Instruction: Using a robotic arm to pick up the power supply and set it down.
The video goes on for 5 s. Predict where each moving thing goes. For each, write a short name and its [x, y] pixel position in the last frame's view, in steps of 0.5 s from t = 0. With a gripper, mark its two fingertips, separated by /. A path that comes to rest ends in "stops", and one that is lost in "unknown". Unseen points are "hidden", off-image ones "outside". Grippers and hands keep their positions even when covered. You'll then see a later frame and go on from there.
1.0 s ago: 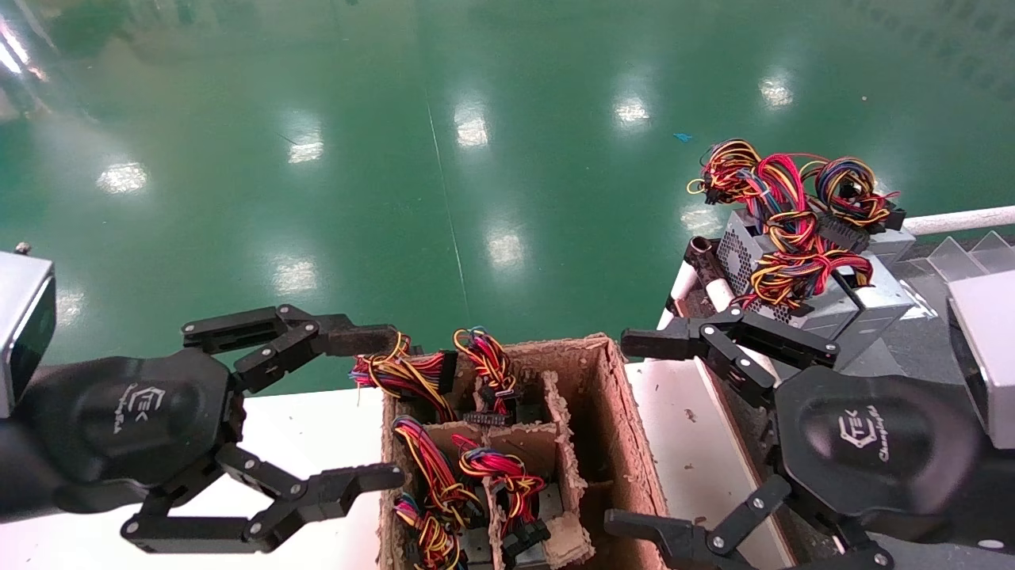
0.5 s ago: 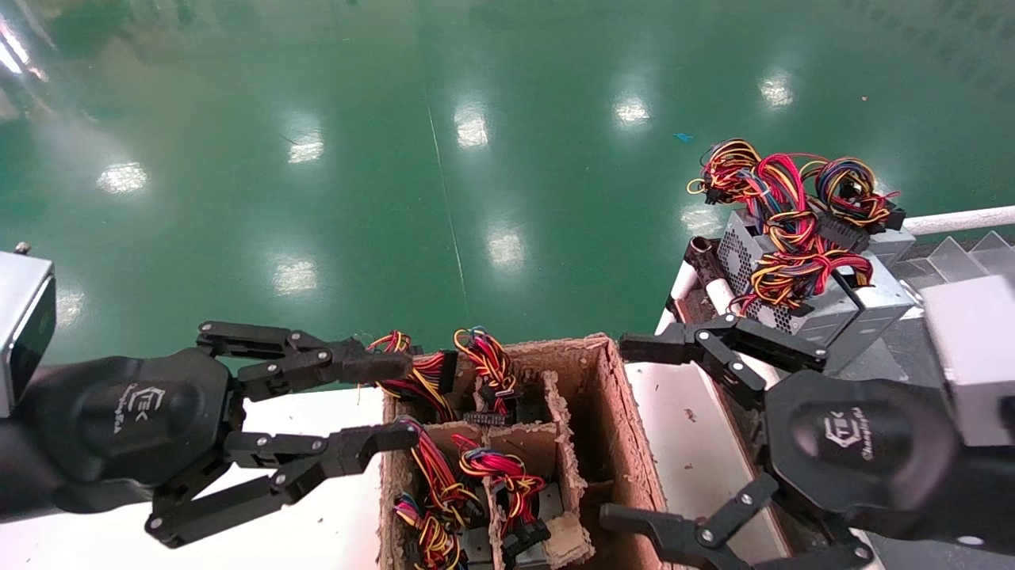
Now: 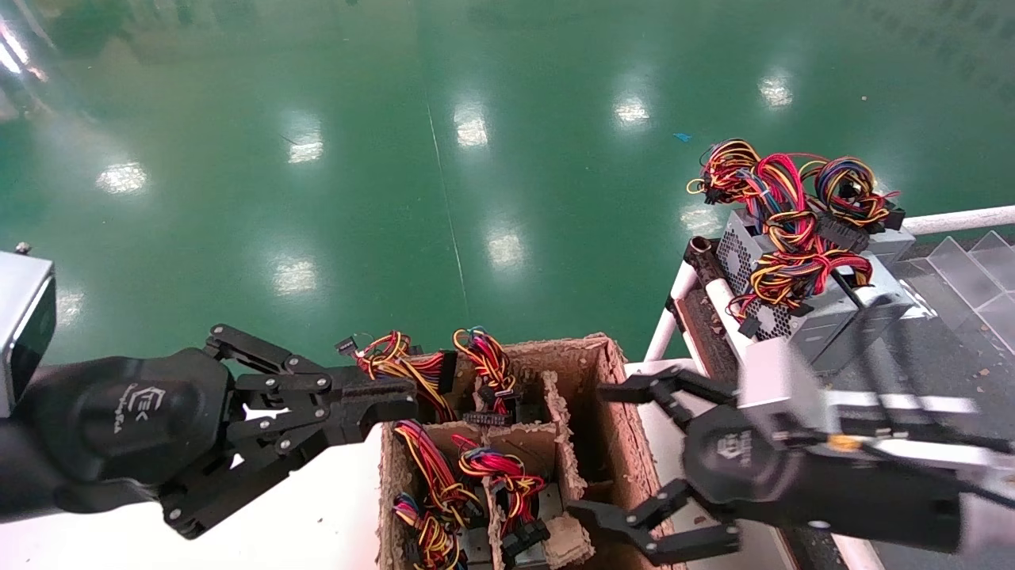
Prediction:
grey power supply with coloured cables: [522, 511] [522, 511] [522, 511] [520, 508] [533, 483] [603, 343] hidden hidden [945, 393] [934, 345] [932, 336]
robot's left gripper: [417, 413]/[416, 386] [417, 404]/[417, 395] [416, 417]/[416, 383] [406, 456]/[406, 352] [389, 487]/[391, 332] [382, 497]/[386, 326] stops
robot's right gripper: [573, 505]/[593, 410] [530, 516]/[552, 437] [501, 509]/[518, 450] [495, 485]/[503, 459] [507, 432]/[511, 422] [600, 253]/[604, 243] outside outside outside outside outside

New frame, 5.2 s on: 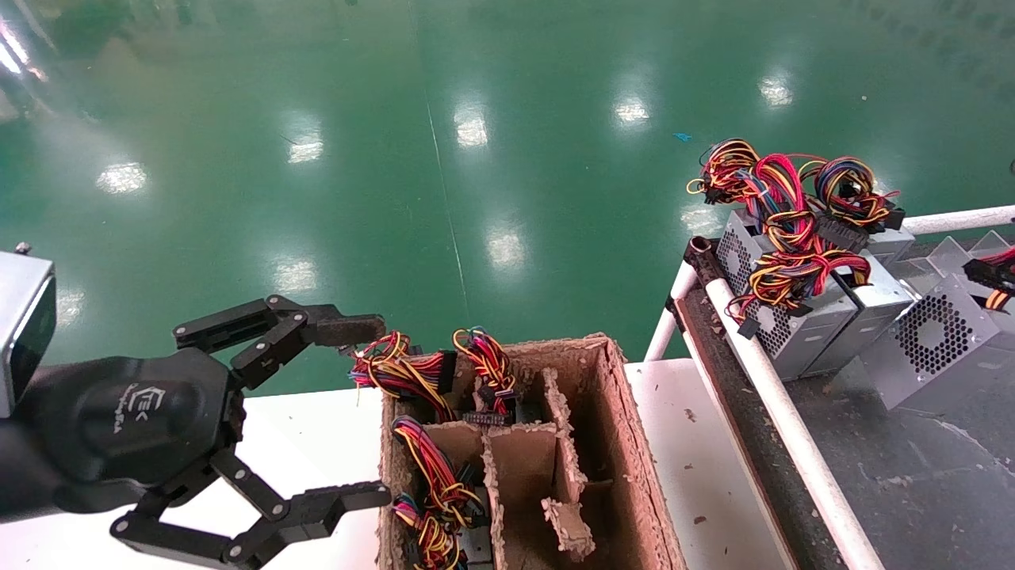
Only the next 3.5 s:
grey power supply with coloured cables: [931, 332] [921, 316] [912, 299] [902, 282] [896, 285] stops
robot's right gripper: outside outside [974, 172]/[982, 166] [934, 168]/[940, 161] [914, 167]/[926, 155] [860, 168]/[891, 134] [783, 222]/[821, 162] [709, 300]/[739, 220]

